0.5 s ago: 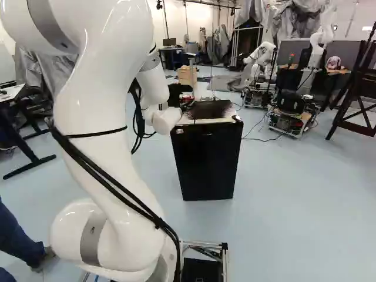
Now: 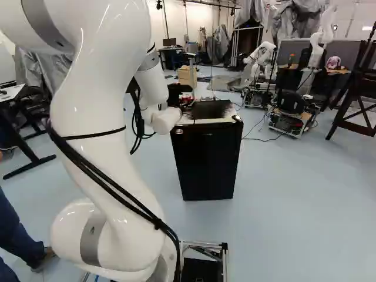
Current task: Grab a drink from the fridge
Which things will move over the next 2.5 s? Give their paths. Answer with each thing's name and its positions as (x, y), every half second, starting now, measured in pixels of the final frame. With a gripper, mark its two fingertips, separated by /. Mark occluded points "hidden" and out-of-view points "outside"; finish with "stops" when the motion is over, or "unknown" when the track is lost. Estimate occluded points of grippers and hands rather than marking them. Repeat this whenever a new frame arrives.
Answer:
red soda can: (185, 103) (183, 108) (181, 112) (177, 122) (174, 132) (173, 137)
robot gripper: (179, 103)/(193, 102) (177, 107)/(191, 106) (175, 111)/(189, 110) (171, 121)/(185, 120) (167, 130)/(182, 129) (166, 135)/(181, 134)

